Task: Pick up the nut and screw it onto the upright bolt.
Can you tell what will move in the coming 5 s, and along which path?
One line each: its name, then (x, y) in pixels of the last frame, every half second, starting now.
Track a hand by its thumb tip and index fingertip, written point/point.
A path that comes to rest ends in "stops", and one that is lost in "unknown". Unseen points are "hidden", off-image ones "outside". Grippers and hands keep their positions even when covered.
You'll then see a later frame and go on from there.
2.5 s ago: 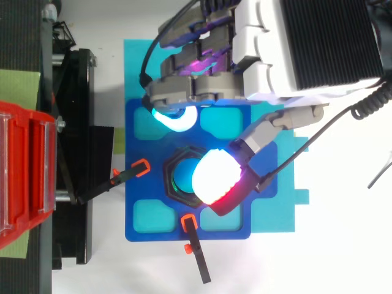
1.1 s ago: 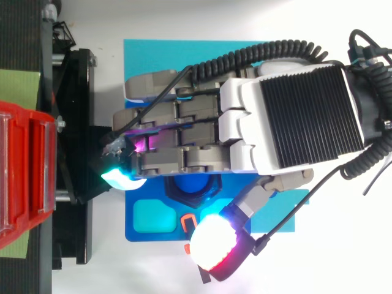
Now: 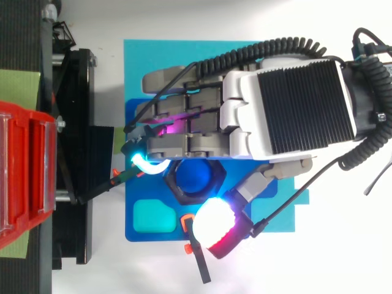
five-fingered robot hand: (208, 225)/(152, 165) (211, 204)/(156, 143) (213, 183)/(159, 121) (212, 214)/(138, 149) (211, 263)/(132, 195) (217, 236)/(144, 167) (222, 209)/(156, 140) (226, 190)/(158, 121) (227, 185)/(143, 113) (232, 239)/(127, 164) (234, 238)/(147, 177)

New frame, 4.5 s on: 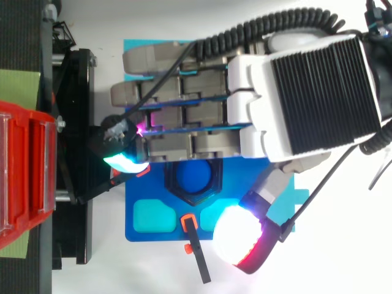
five-fingered robot hand: (232, 239)/(127, 164) (234, 238)/(147, 177) (235, 220)/(162, 158) (236, 189)/(178, 125) (237, 187)/(156, 113) (238, 228)/(135, 153) (233, 255)/(132, 179) (234, 252)/(139, 178) (235, 250)/(146, 177) (236, 245)/(153, 172) (238, 226)/(166, 154)

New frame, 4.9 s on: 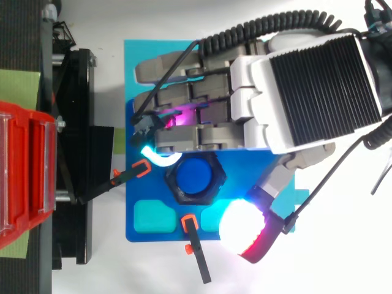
five-fingered robot hand: (236, 230)/(162, 157) (243, 207)/(184, 140) (249, 185)/(204, 126) (258, 186)/(162, 121) (245, 230)/(140, 165) (228, 230)/(131, 171) (229, 224)/(143, 167) (232, 205)/(160, 146) (240, 179)/(169, 123) (241, 192)/(153, 132) (231, 237)/(134, 176)

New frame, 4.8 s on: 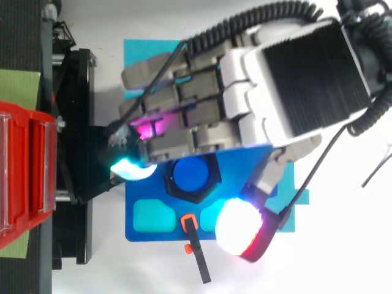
five-fingered robot hand: (233, 231)/(134, 171) (227, 245)/(134, 184) (224, 245)/(137, 184) (228, 224)/(150, 165) (235, 198)/(167, 144) (240, 188)/(159, 134) (240, 207)/(131, 149) (232, 248)/(122, 202) (232, 242)/(133, 199) (234, 220)/(147, 175) (236, 199)/(159, 152)

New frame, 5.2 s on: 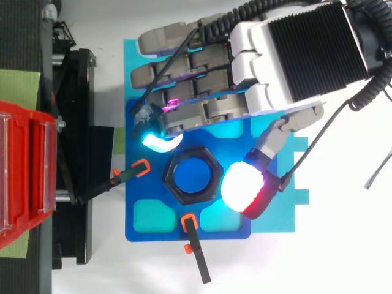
five-fingered robot hand: (237, 190)/(164, 143) (240, 174)/(164, 124) (239, 206)/(143, 154) (228, 237)/(133, 184) (230, 234)/(148, 182) (232, 203)/(160, 151) (239, 181)/(171, 131) (239, 193)/(148, 133) (226, 230)/(128, 171) (223, 228)/(138, 169) (226, 212)/(152, 155)

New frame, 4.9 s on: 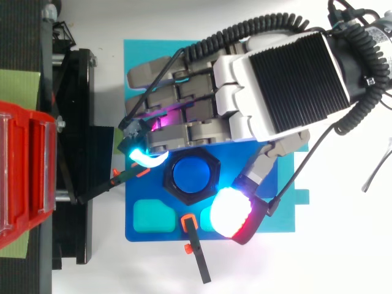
five-fingered robot hand: (226, 216)/(149, 159) (227, 197)/(160, 138) (230, 199)/(141, 140) (230, 212)/(131, 153) (230, 223)/(140, 166) (232, 214)/(154, 156) (234, 192)/(170, 143) (242, 161)/(188, 116) (242, 169)/(182, 121) (240, 187)/(170, 134) (239, 201)/(162, 144)

